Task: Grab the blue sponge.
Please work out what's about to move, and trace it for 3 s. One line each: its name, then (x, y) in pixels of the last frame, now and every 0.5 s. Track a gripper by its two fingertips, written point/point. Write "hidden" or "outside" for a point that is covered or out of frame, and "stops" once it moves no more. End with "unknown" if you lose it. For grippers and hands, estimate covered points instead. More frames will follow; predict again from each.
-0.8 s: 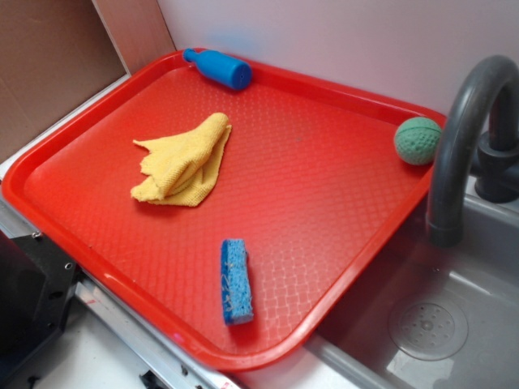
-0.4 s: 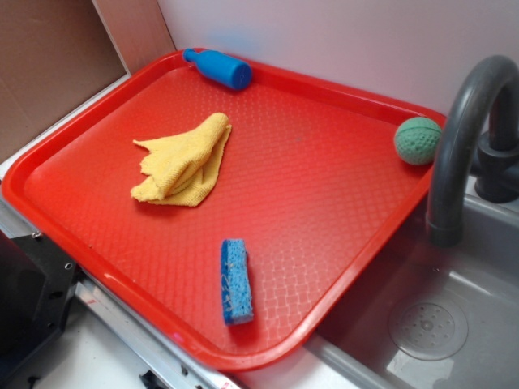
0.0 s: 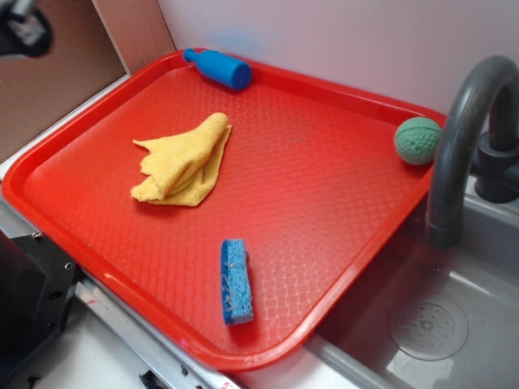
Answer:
blue sponge: (236, 281) (236, 281) (236, 281) (236, 281) (236, 281) (236, 283) (187, 202)
robot's right gripper: outside/(42, 46) (101, 133)/(180, 113) (174, 198)/(255, 179) (213, 256)/(293, 249) (220, 295)/(297, 295) (236, 301)/(281, 300) (201, 209)/(236, 210)

